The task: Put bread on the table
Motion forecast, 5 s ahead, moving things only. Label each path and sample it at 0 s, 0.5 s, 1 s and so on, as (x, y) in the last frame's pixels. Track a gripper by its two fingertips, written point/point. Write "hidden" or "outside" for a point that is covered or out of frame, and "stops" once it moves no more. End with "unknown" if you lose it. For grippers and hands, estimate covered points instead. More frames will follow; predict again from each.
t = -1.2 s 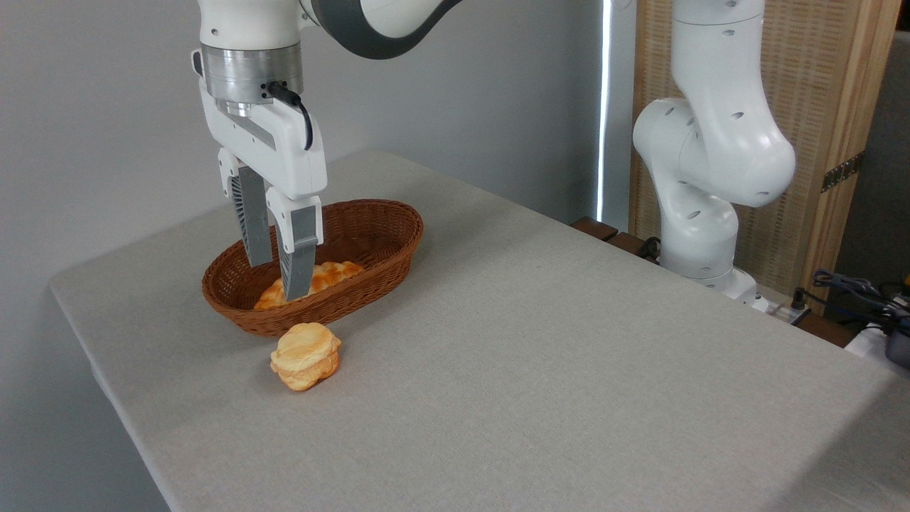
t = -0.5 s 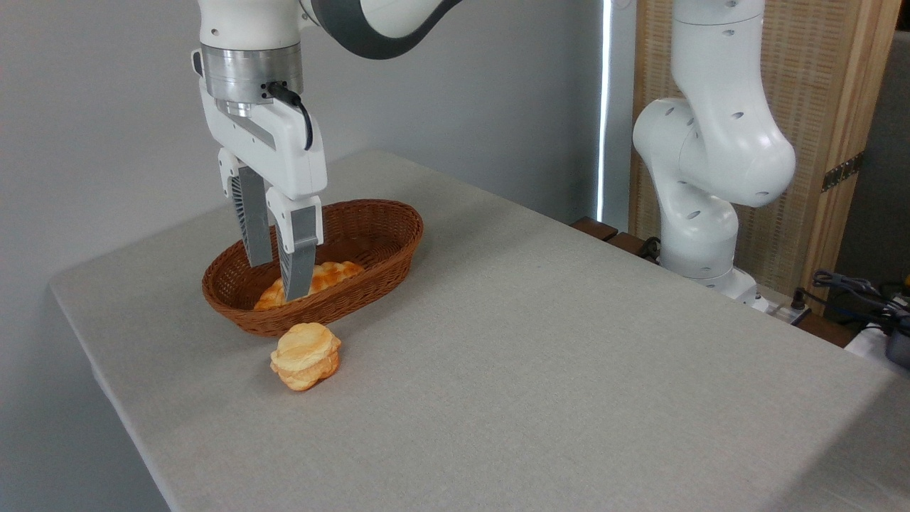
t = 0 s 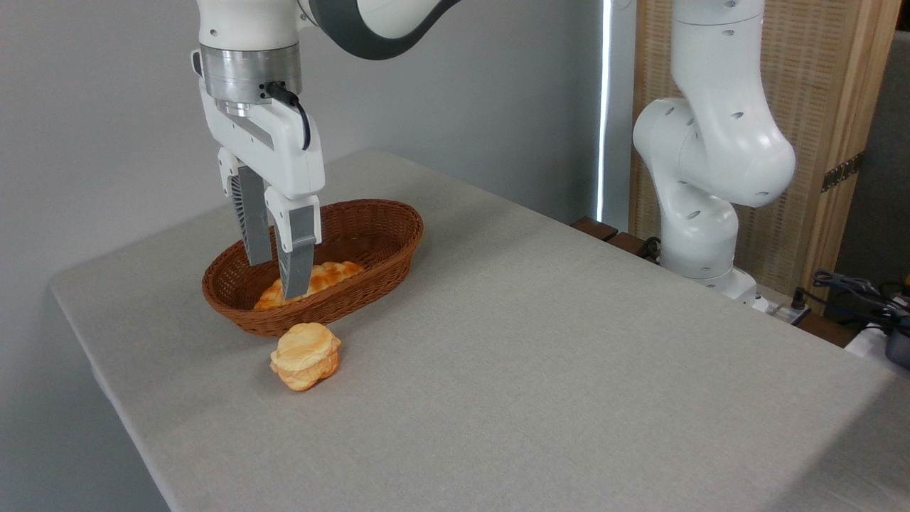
braided bread loaf: (309, 289) (309, 289) (309, 289) (309, 288) (309, 287) (309, 289) (301, 278) (294, 254) (317, 267) (358, 330) (382, 356)
robot gripper: (260, 263)/(294, 297) (267, 254)/(294, 284) (286, 251)/(308, 275) (302, 265)/(324, 286) (306, 276)/(328, 299) (310, 280)/(323, 293) (304, 268)/(317, 281) (300, 241)/(313, 254) (324, 252)/(340, 266) (365, 314)/(382, 329) (373, 331)/(402, 356)

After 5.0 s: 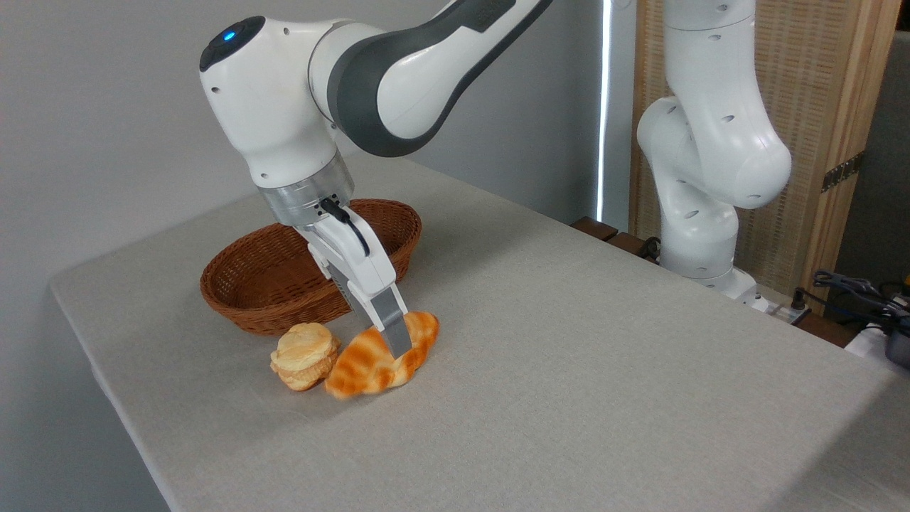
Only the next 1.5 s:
robot gripper: (373, 331)/(402, 356) (330, 296)/(358, 328) (284, 256)/(318, 291) (283, 266)/(326, 296)

